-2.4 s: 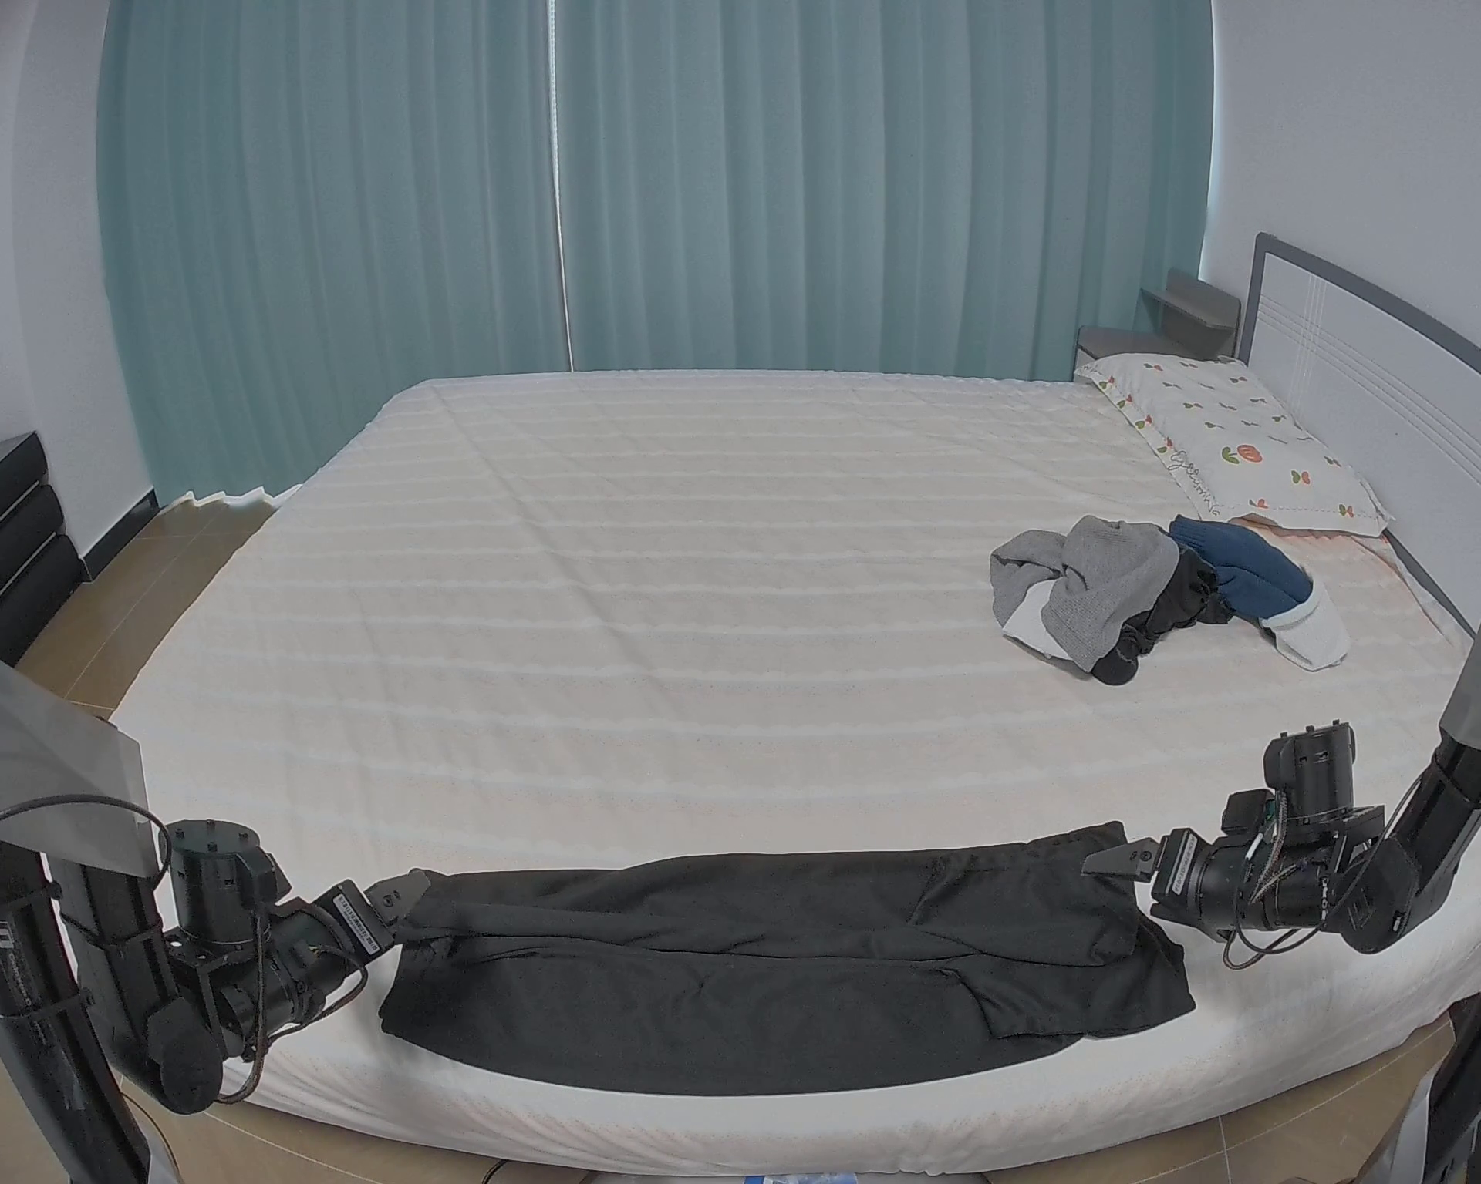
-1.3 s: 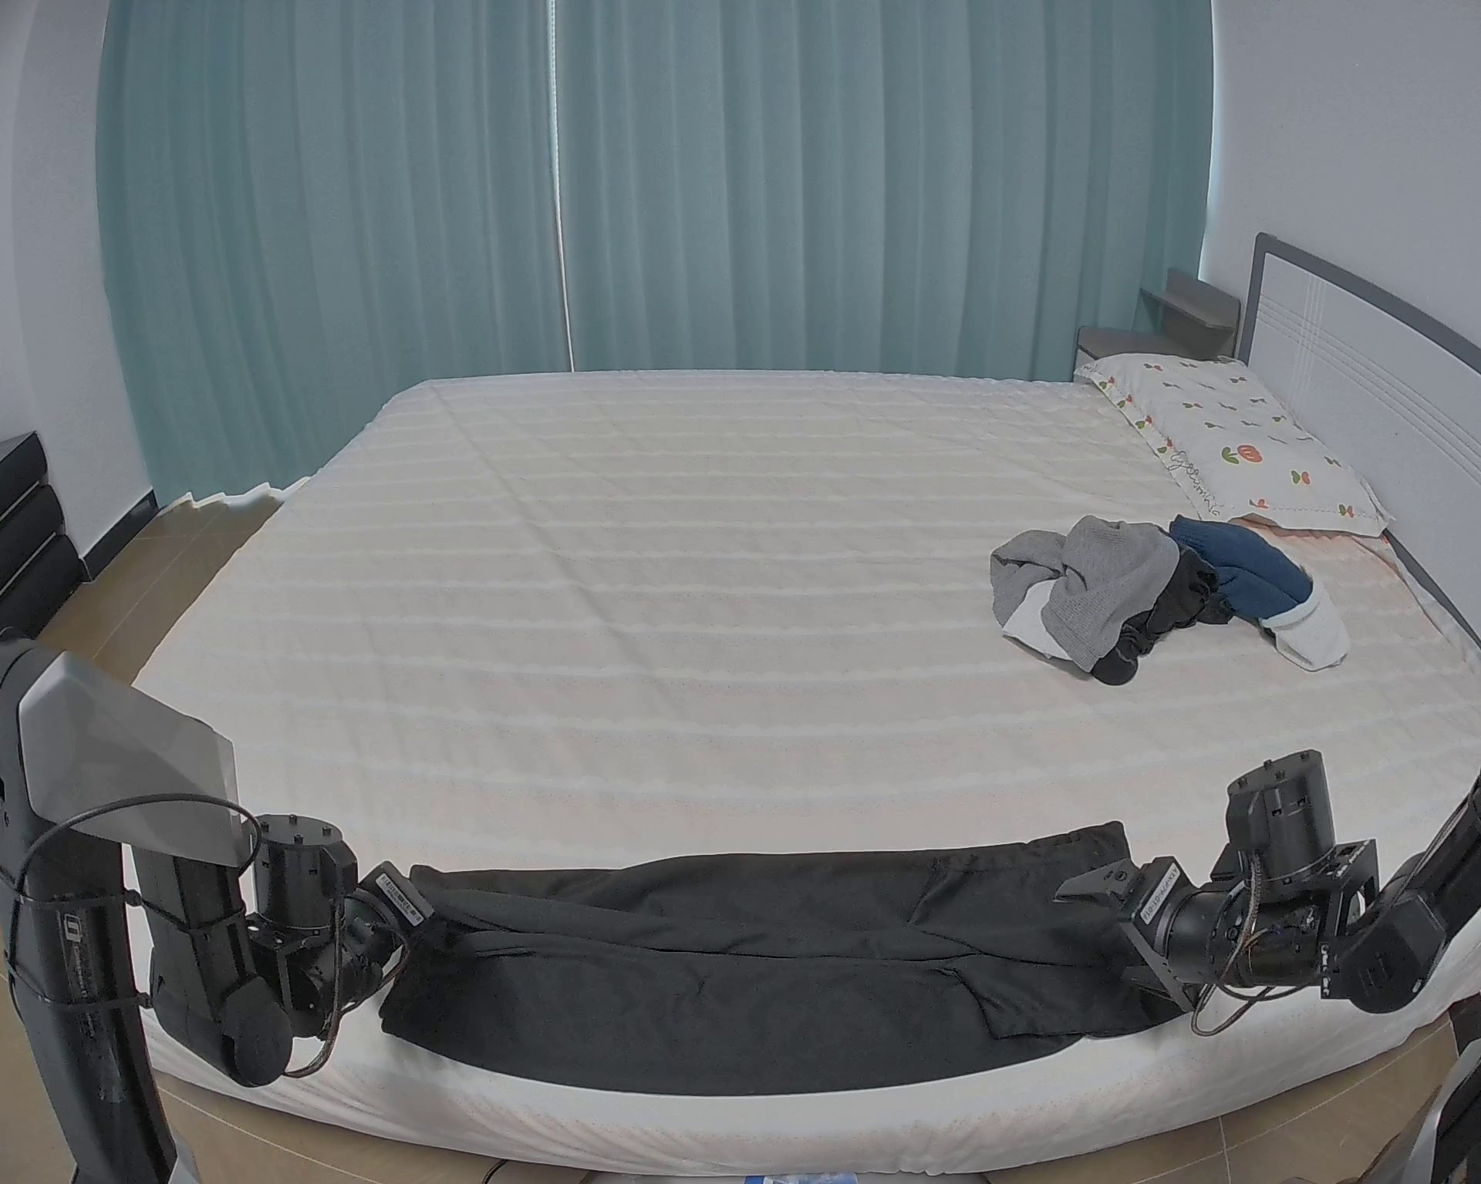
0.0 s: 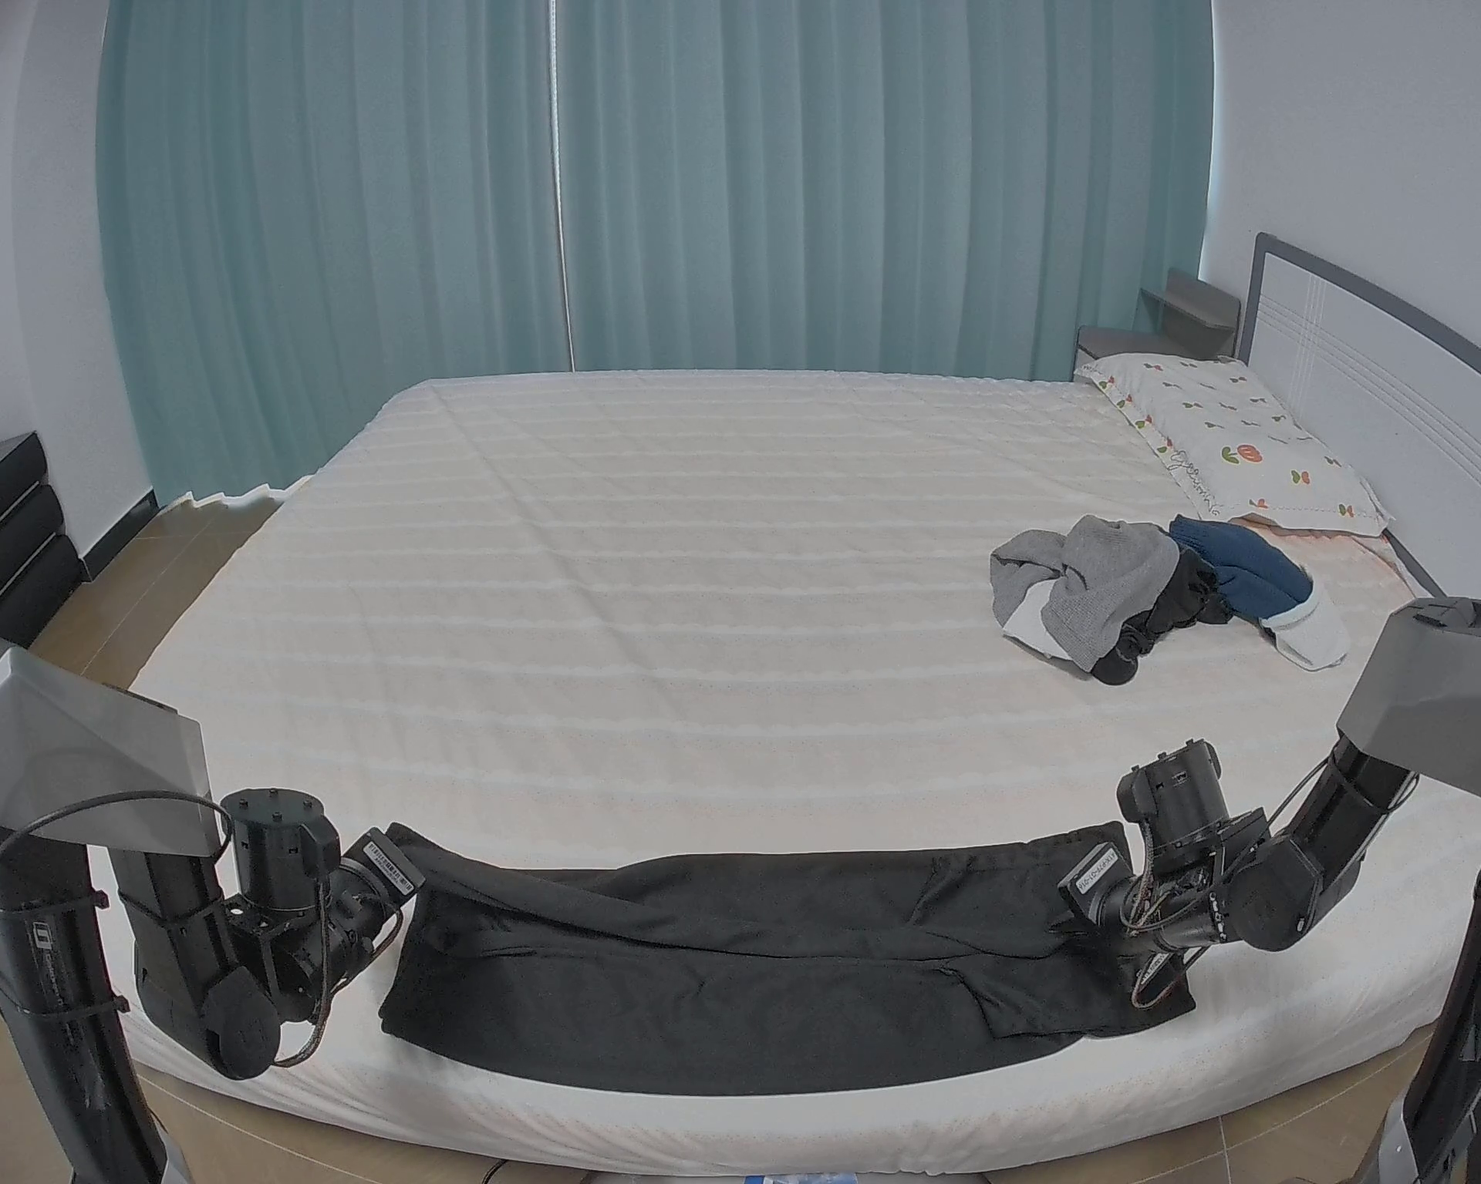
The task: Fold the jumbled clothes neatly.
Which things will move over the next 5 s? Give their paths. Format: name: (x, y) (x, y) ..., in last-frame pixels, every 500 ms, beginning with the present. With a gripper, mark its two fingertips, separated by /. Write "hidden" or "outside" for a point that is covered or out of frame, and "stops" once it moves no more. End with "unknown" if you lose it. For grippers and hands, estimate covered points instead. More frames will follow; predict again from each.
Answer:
black shirt: (782, 962) (774, 944) (770, 922) (778, 965) (783, 966) stops
robot's left gripper: (390, 858)/(394, 854) (391, 772)/(395, 769) (375, 775)/(379, 772) (397, 870)/(403, 868) (388, 917)/(426, 901) (330, 899)/(413, 855) (360, 847)/(434, 796) (455, 858)/(523, 791) (426, 935)/(516, 891) (395, 940)/(491, 902) (379, 884)/(462, 835)
robot's right gripper: (1060, 914)/(1064, 920) (1074, 773)/(1077, 779) (1098, 782)/(1102, 788) (1096, 870)/(1100, 874) (1084, 895)/(1094, 904) (1091, 806)/(1154, 880) (1121, 774)/(1170, 857) (1120, 786)/(1162, 868) (1118, 816)/(1161, 896) stops

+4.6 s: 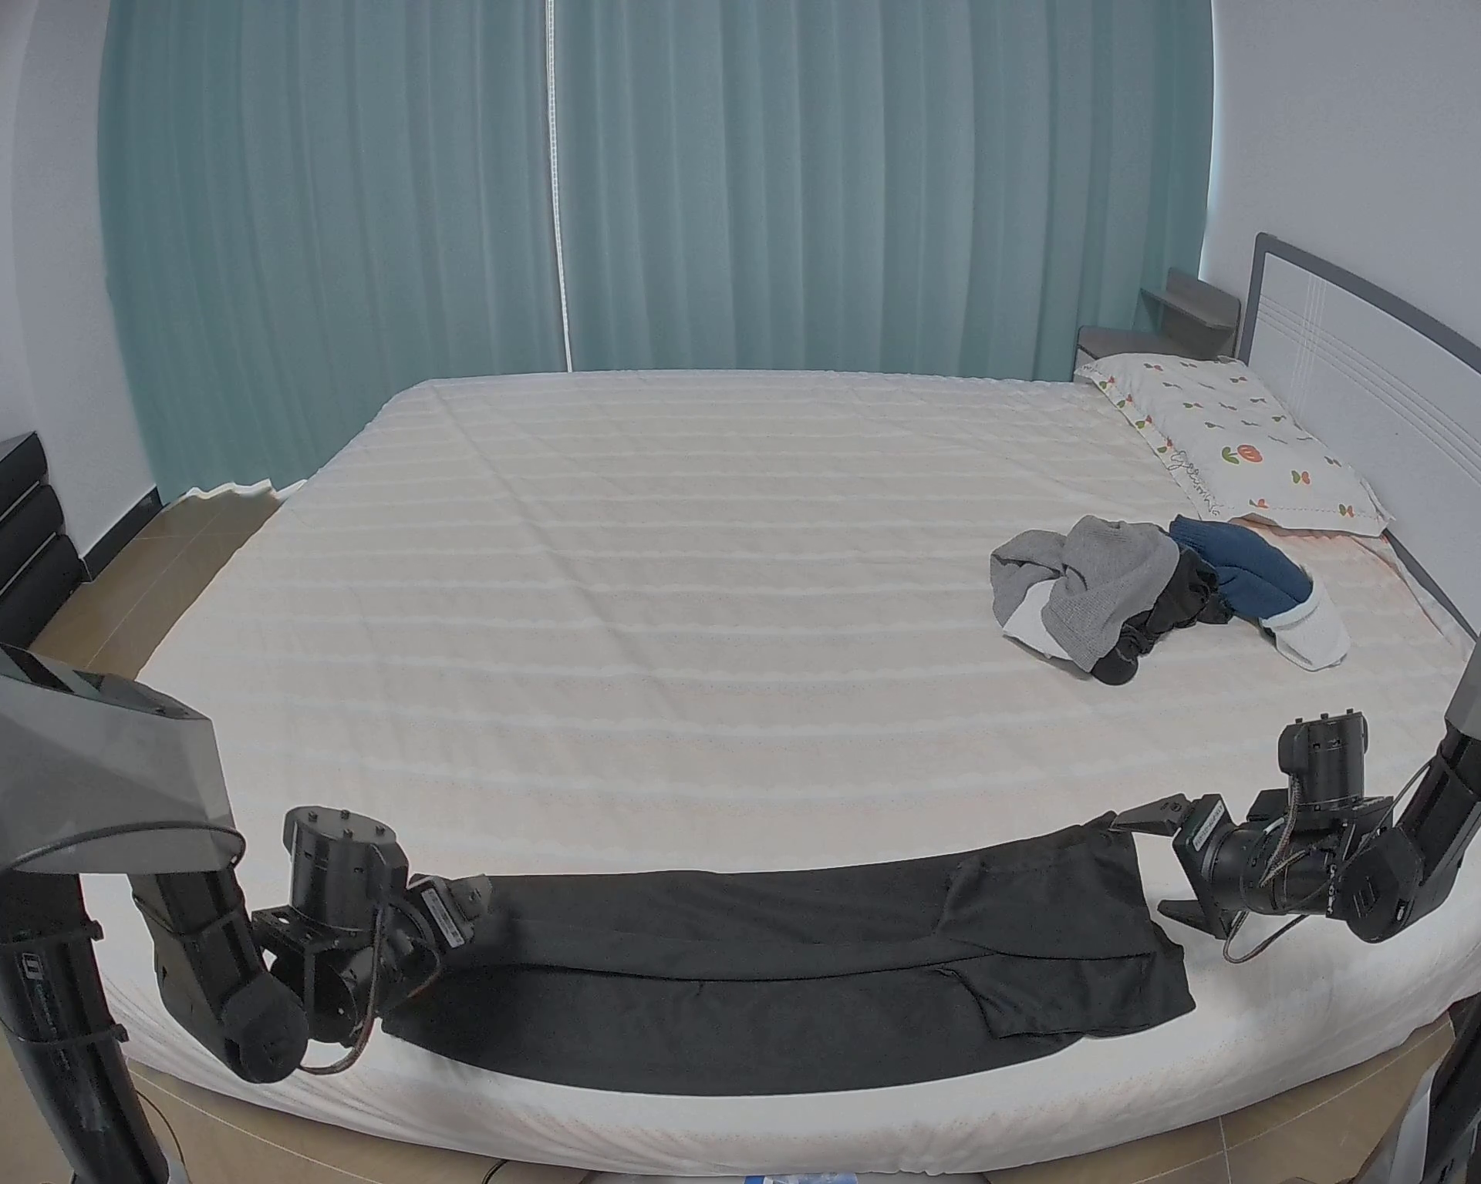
black shirt: (791, 969) (791, 969) (791, 969) (791, 966) (791, 964) (791, 952) (791, 934) stops
robot's left gripper: (382, 919)/(474, 876) (392, 890)/(474, 841) (415, 889)/(463, 857) (409, 834)/(414, 830) (388, 865)/(441, 819) (352, 882)/(426, 824) (375, 954)/(450, 897) (405, 955)/(456, 919) (389, 966)/(394, 962) (361, 985)/(420, 943) (338, 910)/(414, 859)

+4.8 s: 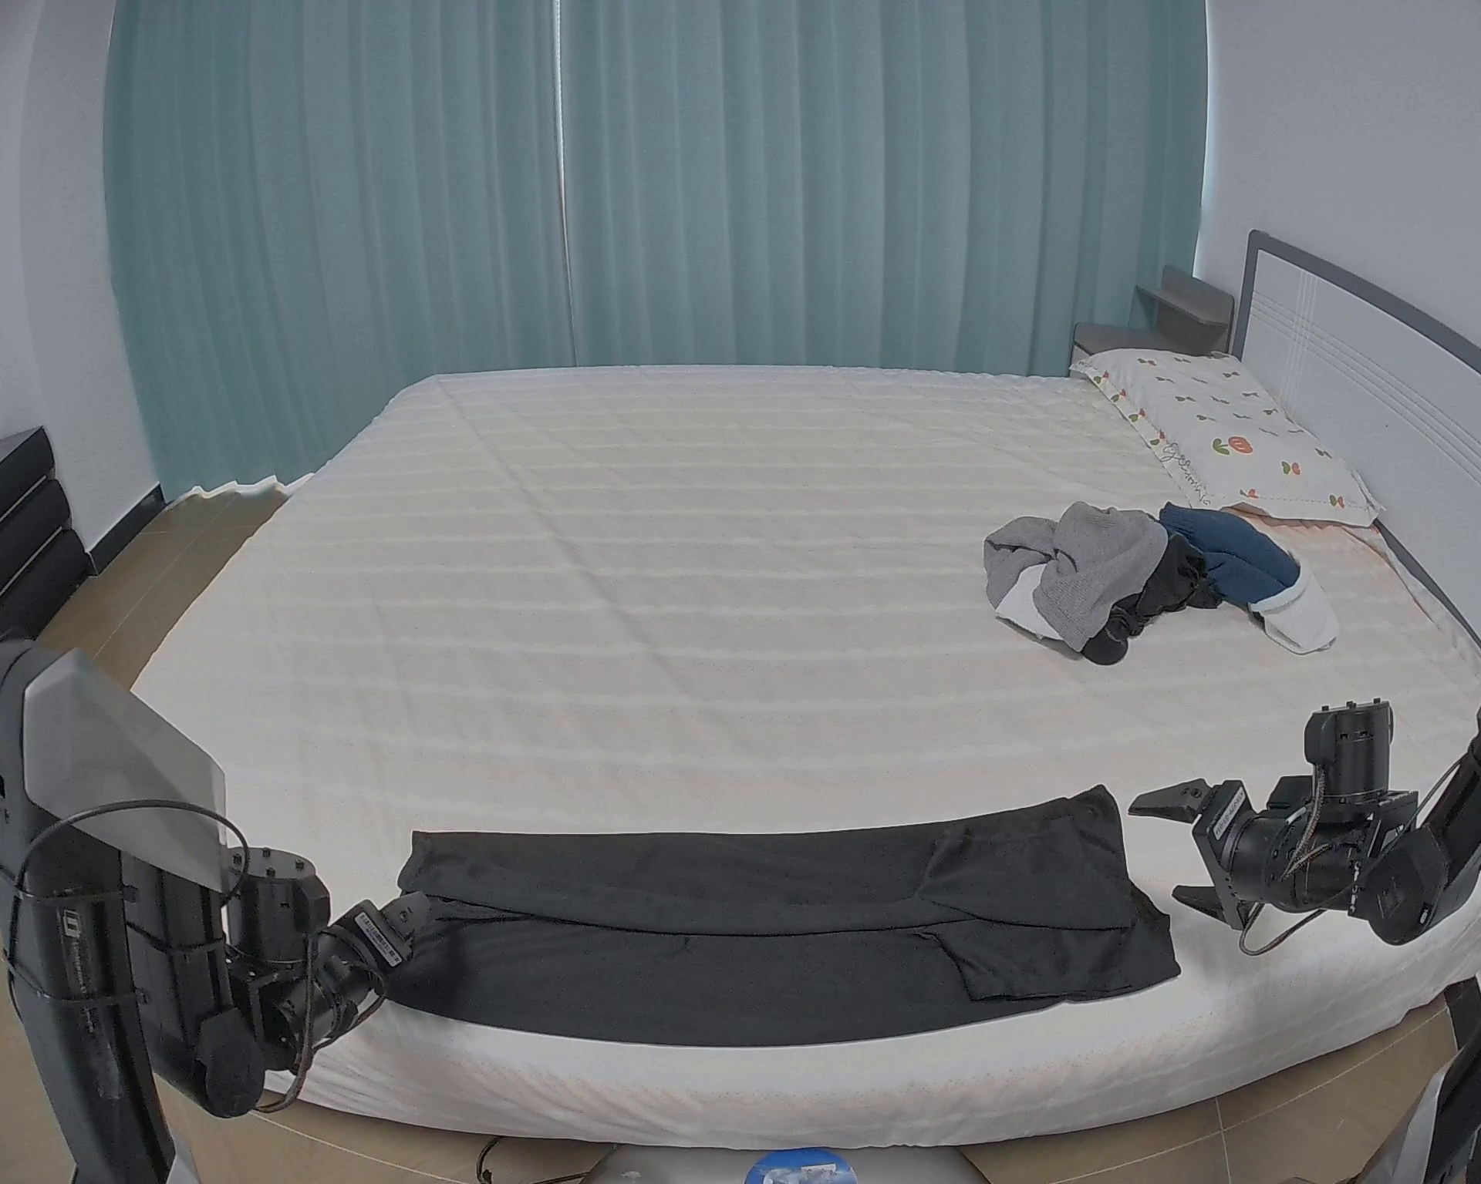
black shirt: (787, 927) (787, 927) (787, 927) (787, 927) (786, 926) (785, 925) (784, 925) (782, 901) (764, 892) (724, 891) (668, 889)
robot's left gripper: (346, 953)/(420, 899) (358, 886)/(442, 848) (382, 867)/(475, 862) (389, 879)/(481, 889) (410, 888)/(497, 898) (444, 888)/(453, 890) (439, 864)/(448, 864) (450, 841)/(459, 840) (467, 819)/(476, 818) (488, 801)/(499, 800) (555, 794)/(566, 793)

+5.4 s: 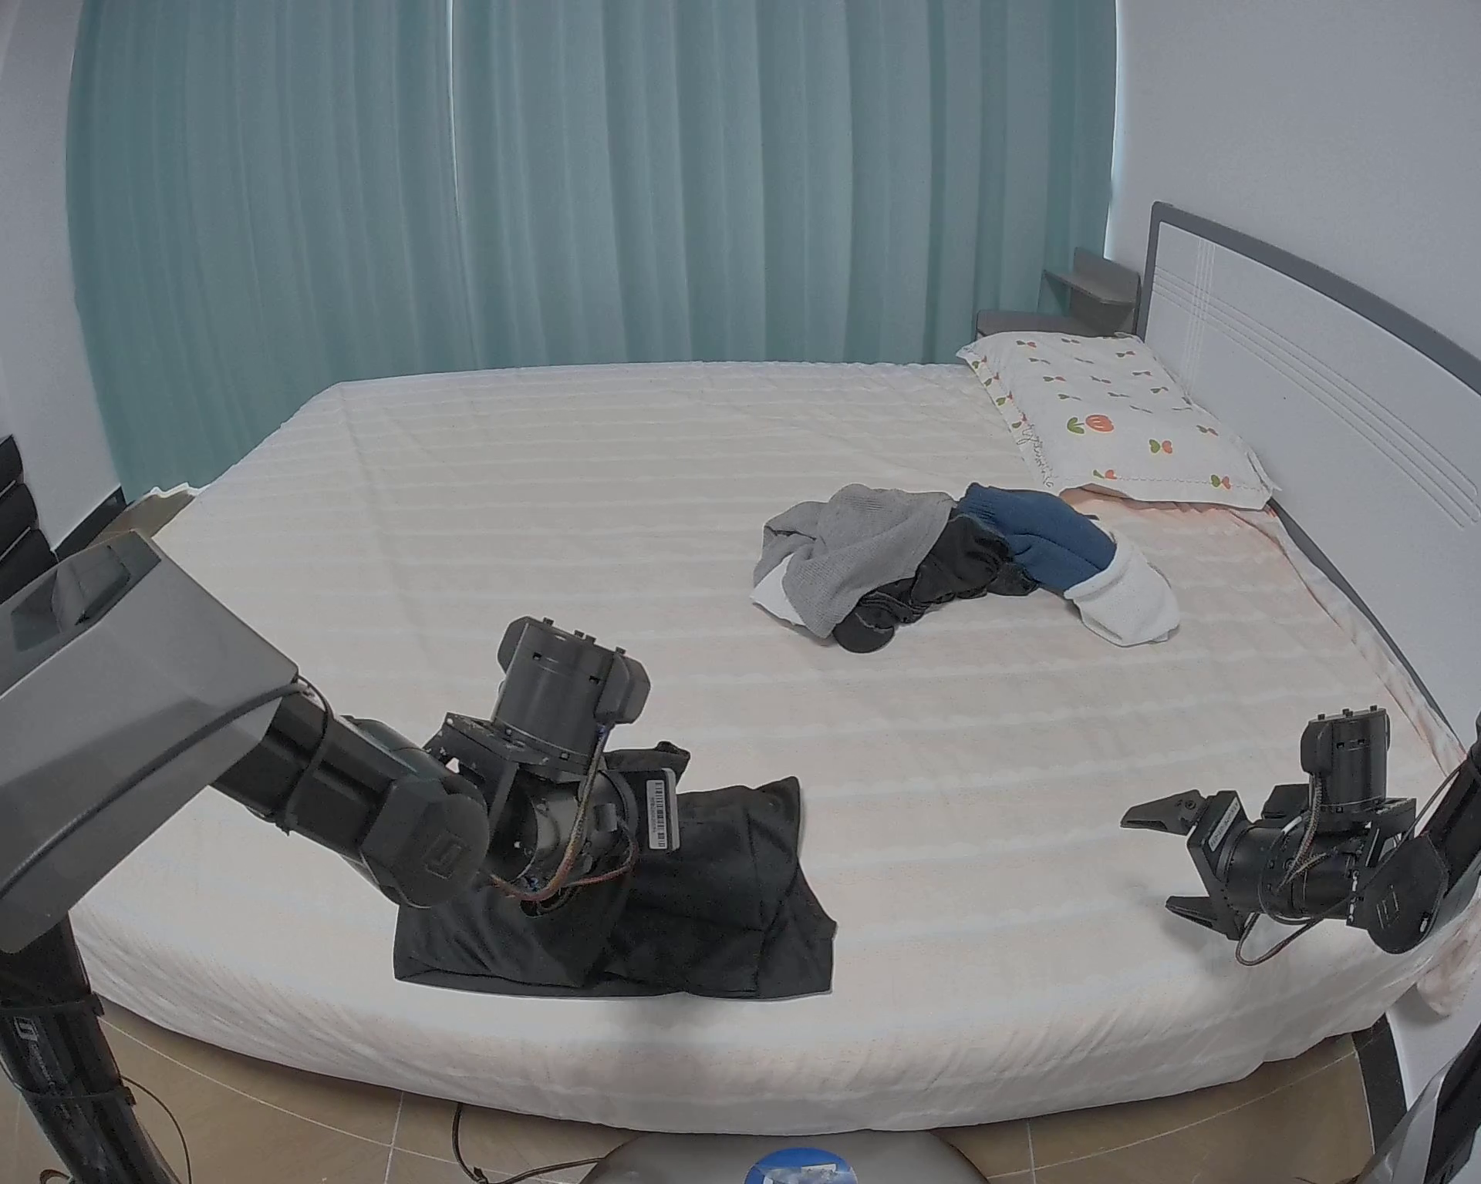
black shirt: (618, 888) (602, 897) (602, 906) (603, 906) (604, 906) (622, 907) (720, 909) (821, 908) (853, 904) (884, 900) (909, 897)
robot's left gripper: (624, 802)/(636, 802) (683, 804)/(694, 804) (636, 823)/(762, 817) (533, 861)/(651, 831) (495, 873)/(597, 821) (476, 906)/(568, 846) (467, 908)/(550, 841) (465, 923)/(545, 859) stops
robot's right gripper: (1131, 809)/(1173, 891) (1128, 812)/(1170, 893) (1128, 813)/(1170, 894) (1127, 815)/(1170, 896) (1118, 823)/(1162, 903) (1072, 830)/(1127, 903) (978, 831)/(1064, 888) (917, 834)/(1017, 883) (920, 844)/(1023, 888) (991, 890)/(999, 893) (1049, 881)/(1085, 898)

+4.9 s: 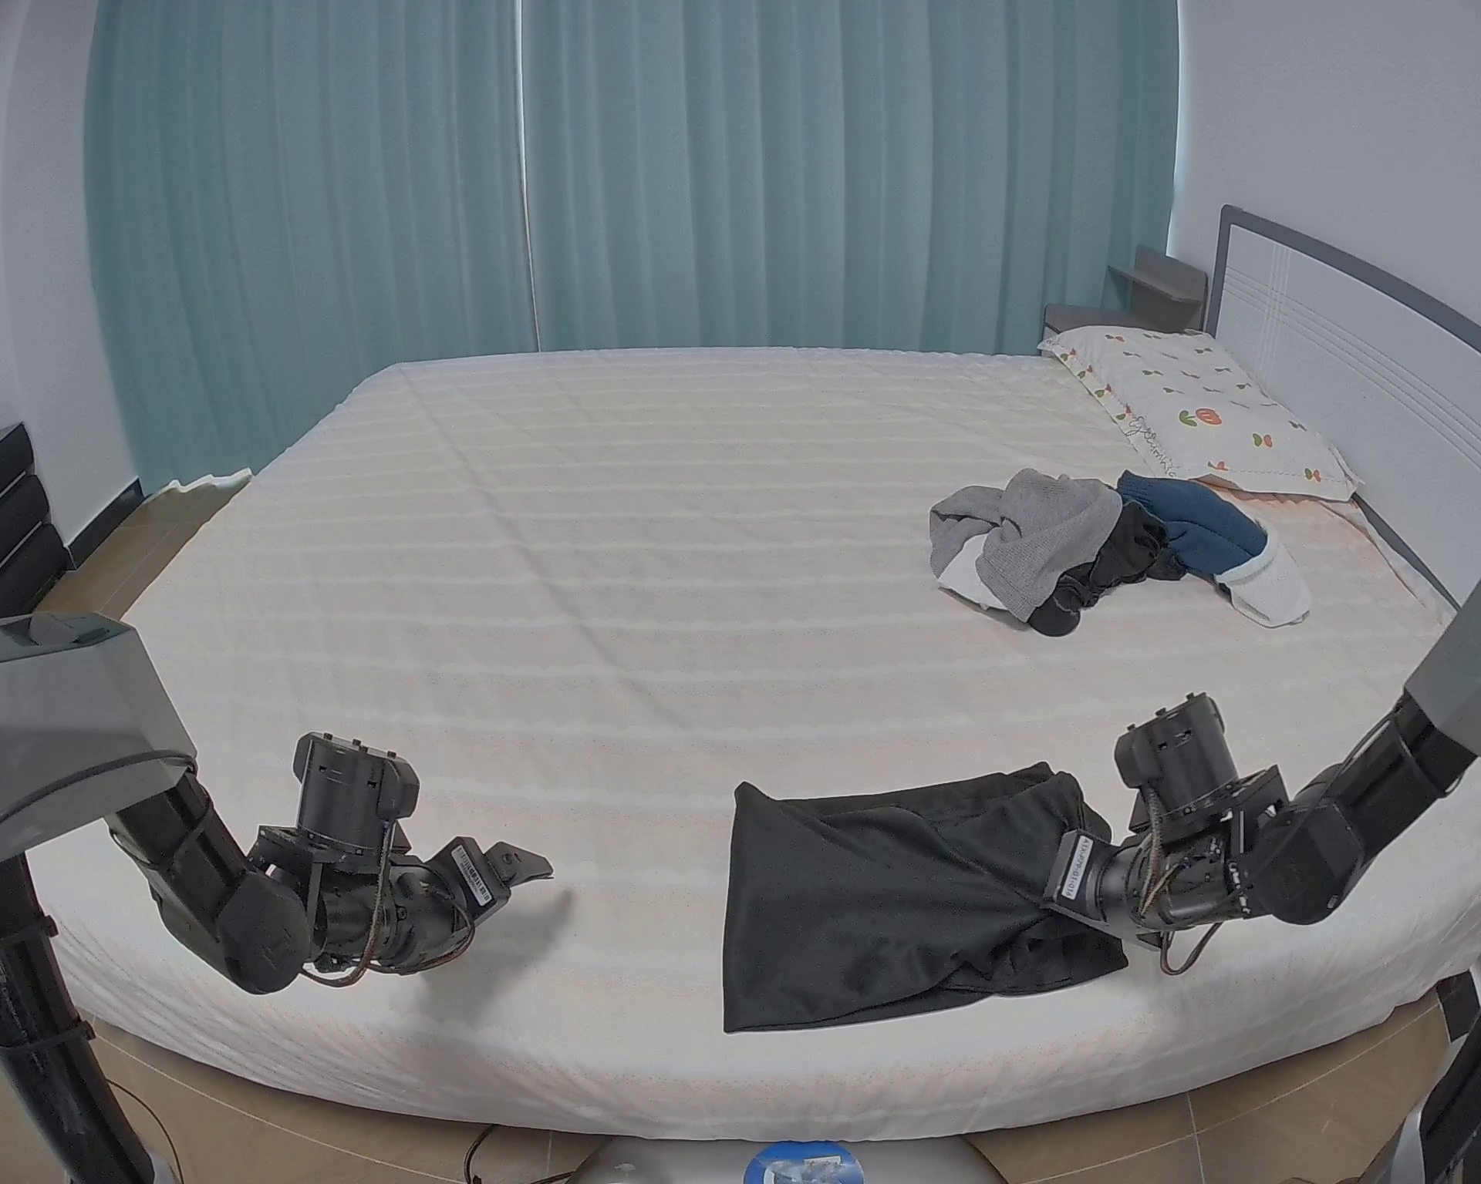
black shirt: (909, 897) (909, 897) (909, 897) (909, 897) (915, 895) (918, 895) (918, 895) (917, 895) (900, 889) (873, 881) (870, 881)
robot's left gripper: (465, 934)/(546, 871) (458, 915)/(538, 849) (458, 901)/(538, 833) (474, 904)/(557, 837) (480, 894)/(565, 828) (560, 830)/(648, 763) (678, 829)/(771, 773) (721, 815)/(782, 778) (684, 787)/(691, 783) (669, 789)/(676, 784) (613, 833)/(701, 772)
robot's right gripper: (1051, 889)/(1064, 896) (1039, 865)/(1124, 911) (1101, 787)/(1165, 850) (1047, 742)/(1103, 799) (1085, 774)/(1088, 777) (1102, 766)/(1105, 770) (1100, 759)/(1103, 763) (1100, 764)/(1103, 768) (1097, 768)/(1100, 772) (1068, 753)/(1071, 757) (1042, 734)/(1093, 797)

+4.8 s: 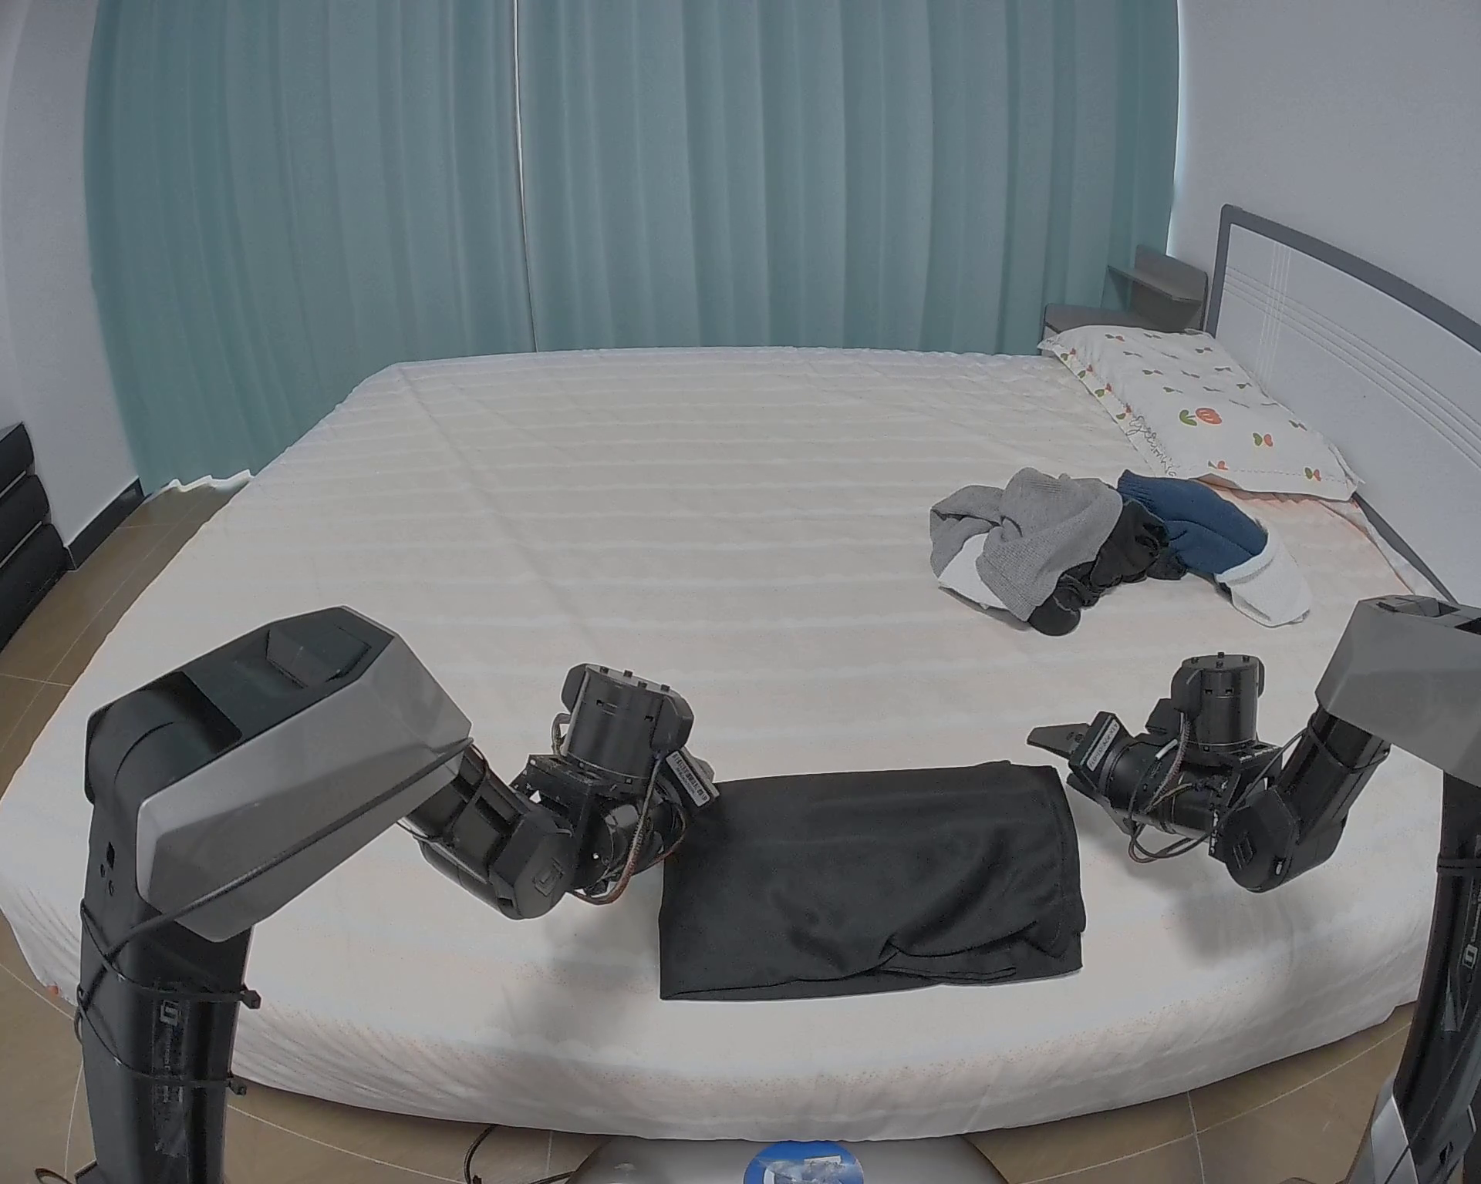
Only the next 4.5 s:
robot's left gripper: (636, 821)/(706, 773) (563, 841)/(648, 776) (534, 862)/(612, 787) (532, 866)/(609, 791) (532, 868)/(609, 793) (533, 869)/(610, 794) (534, 870)/(611, 795) (583, 833)/(661, 758) (644, 809)/(727, 747) (667, 787)/(672, 783)
robot's right gripper: (1037, 725)/(1078, 774) (1052, 817)/(1105, 862) (1012, 890)/(1071, 910) (1047, 921)/(1052, 922) (1061, 933)/(1074, 934) (1054, 924)/(1090, 927) (1092, 926)/(1096, 926) (1067, 876)/(1122, 893) (1056, 808)/(1107, 839) (1040, 757)/(1090, 800)

